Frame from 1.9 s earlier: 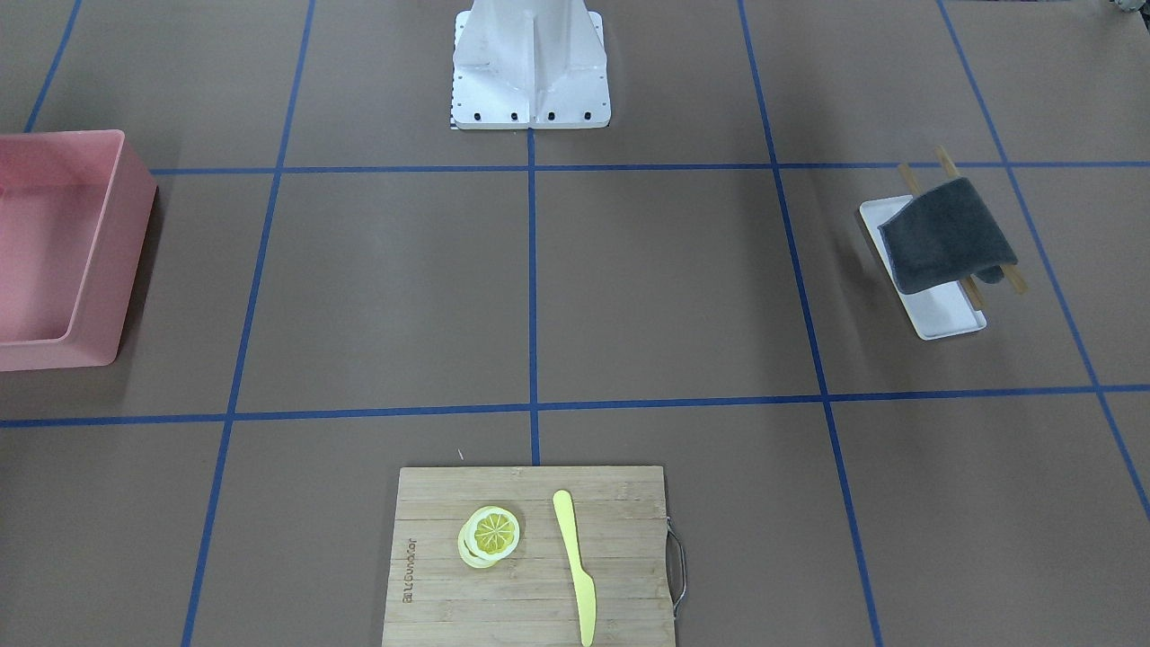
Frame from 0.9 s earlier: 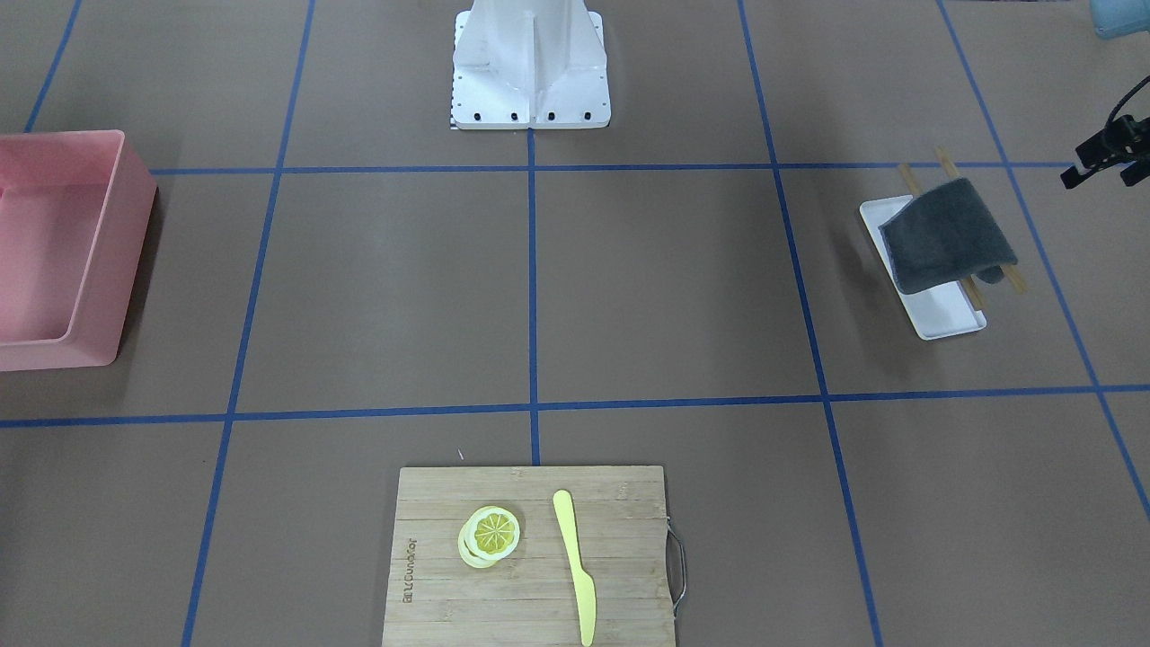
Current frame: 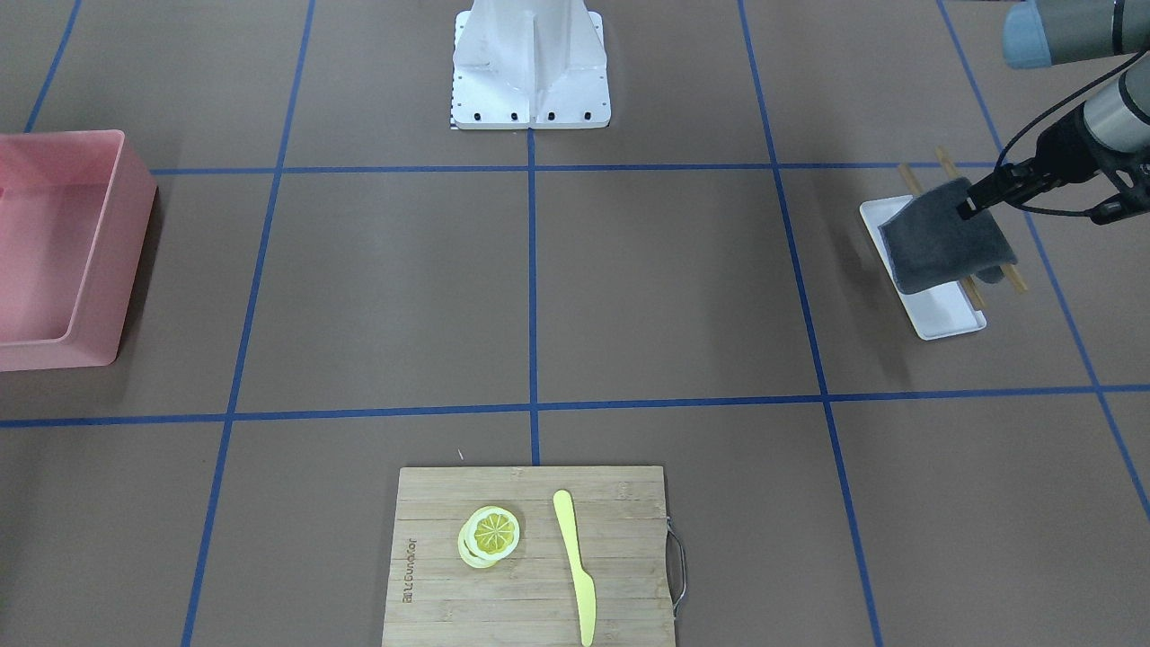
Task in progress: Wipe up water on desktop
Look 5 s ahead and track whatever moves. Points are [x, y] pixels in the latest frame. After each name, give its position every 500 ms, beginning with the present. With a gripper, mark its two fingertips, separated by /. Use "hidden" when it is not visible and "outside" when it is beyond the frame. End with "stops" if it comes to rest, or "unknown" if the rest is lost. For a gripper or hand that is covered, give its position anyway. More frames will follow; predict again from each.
dark gray cloth: [947, 235] [947, 235] [947, 235] [945, 234] [942, 232] [939, 230] [938, 230] [940, 222] [932, 216] [873, 238] [814, 260]
robot's left gripper: [1013, 201]/[964, 213] [1011, 207]/[967, 218] [997, 210]/[966, 218] [987, 209]/[960, 216] [980, 210]/[966, 213] [975, 206]/[965, 208] [977, 204]/[963, 207] [973, 198]/[970, 198] [974, 174]/[971, 174] [967, 181]/[965, 181] [847, 219]/[845, 219]
robot's right gripper: outside outside outside outside outside outside outside outside outside outside [29, 282]/outside

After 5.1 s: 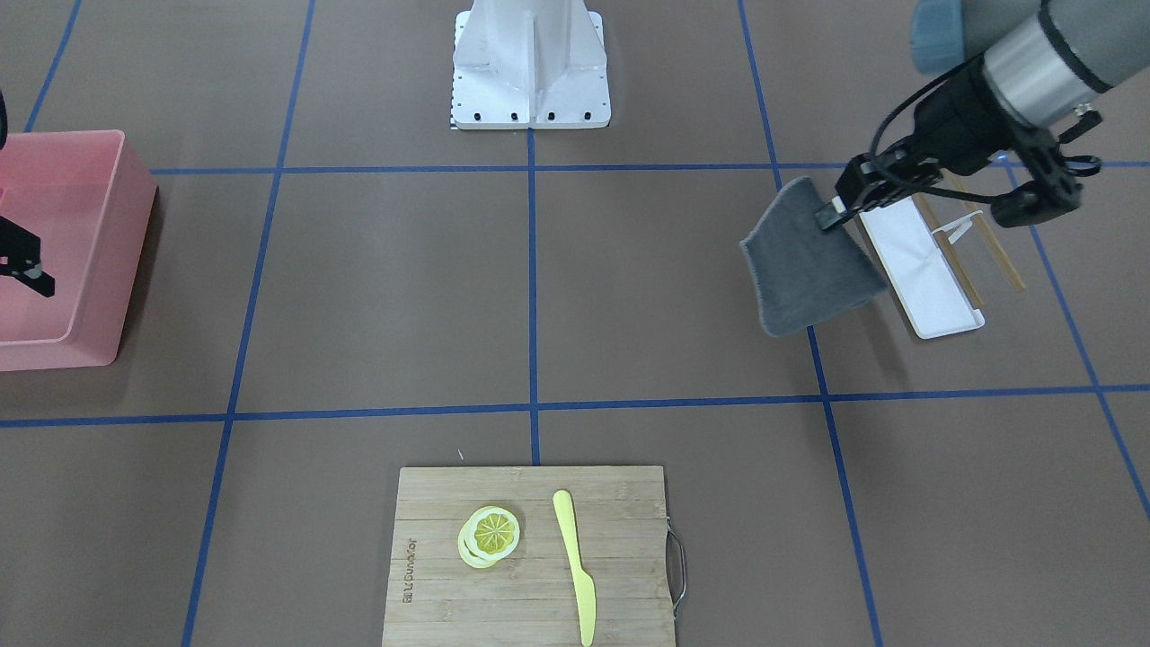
dark gray cloth: [807, 262] [727, 254] [665, 252] [644, 269] [607, 273] [569, 267] [541, 249] [524, 231] [519, 217] [526, 207] [475, 208]
robot's left gripper: [827, 222]/[825, 222] [717, 221]/[715, 221] [671, 208]/[669, 208] [656, 240]/[654, 241] [617, 249]/[615, 251] [578, 237]/[576, 238] [545, 218]/[543, 219] [530, 199]/[528, 201] [520, 182]/[518, 183] [521, 180]/[518, 181] [544, 182]/[521, 197]
robot's right gripper: [45, 287]/outside [190, 307]/[104, 340] [251, 295]/[168, 331] [329, 250]/[251, 292] [397, 225]/[328, 274] [485, 181]/[425, 232] [525, 158]/[468, 209] [529, 160]/[471, 210] [530, 157]/[473, 206] [514, 174]/[505, 182] [500, 169]/[498, 171]

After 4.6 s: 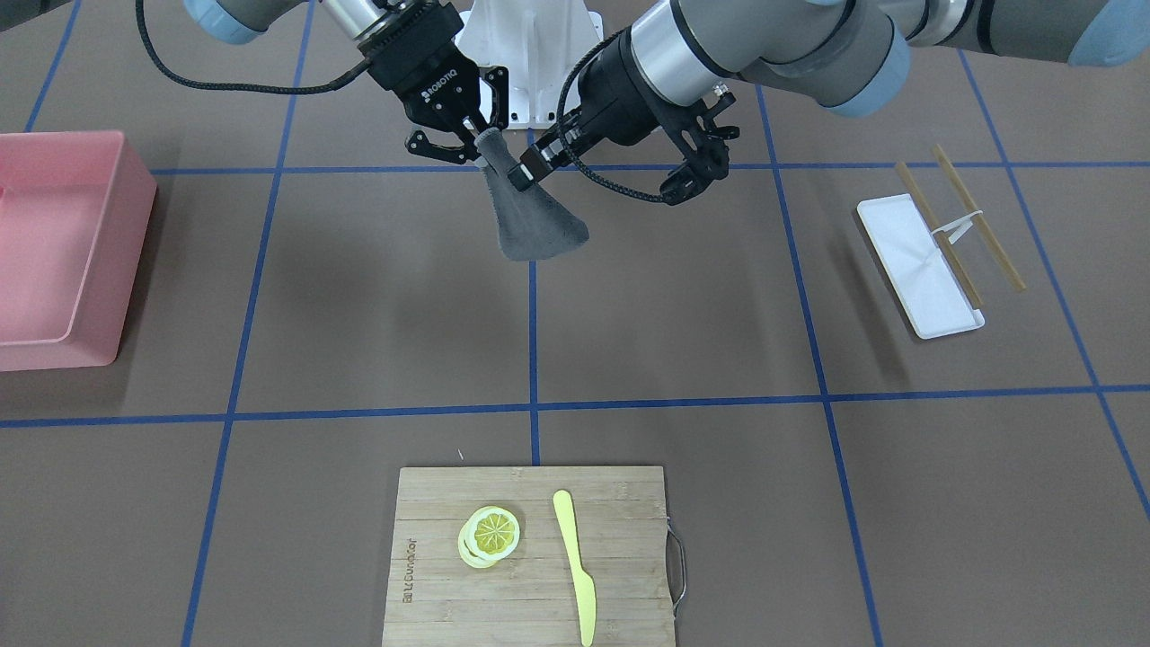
dark gray cloth: [528, 205] [457, 209] [386, 213] [327, 213] [274, 212] [344, 216] [417, 218] [414, 218] [291, 231] [321, 232] [420, 226]
robot's left gripper: [521, 179]/[518, 182] [568, 190]/[536, 211] [704, 251]/[671, 282] [885, 316]/[856, 341] [1058, 346]/[1009, 360] [1108, 340]/[1054, 351] [1111, 326]/[1057, 336] [1112, 305]/[1059, 313] stops
robot's right gripper: [510, 176]/[508, 178] [491, 169]/[488, 170] [412, 179]/[410, 180] [323, 184]/[320, 185] [279, 181]/[277, 181] [315, 197]/[312, 197] [446, 182]/[444, 182] [421, 197]/[419, 197] [241, 218]/[239, 218] [275, 212]/[273, 212] [473, 197]/[471, 197]

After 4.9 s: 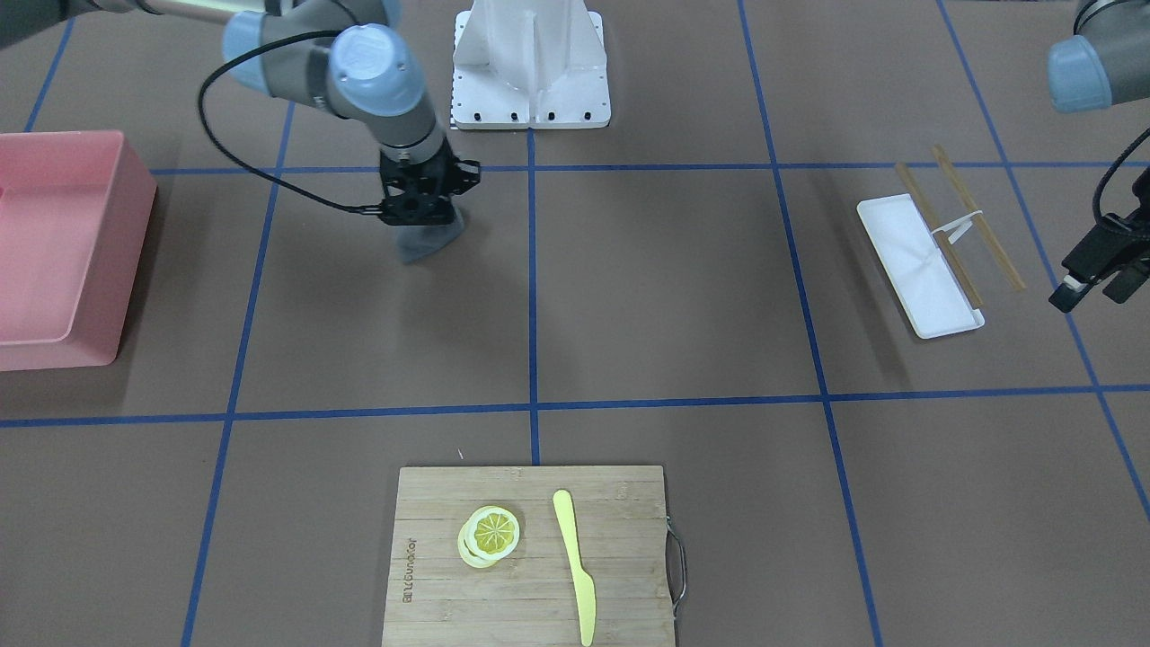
dark gray cloth: [428, 226] [382, 224] [336, 221] [283, 217] [180, 203] [104, 204] [29, 205] [23, 222] [40, 235] stops
robot's left gripper: [1112, 299]/[1060, 307] [1109, 295]/[1058, 301] [1116, 283]/[1067, 289] [1118, 275]/[1070, 281] [1118, 273]/[1070, 278] [1118, 271]/[1069, 275] [1117, 269]/[1069, 273] [1118, 267]/[1069, 271] outside/[1100, 266] outside outside
robot's right gripper: [445, 199]/[443, 199] [524, 200]/[522, 200] [384, 194]/[382, 194] [273, 191]/[271, 191] [155, 162]/[152, 162] outside outside outside outside outside outside

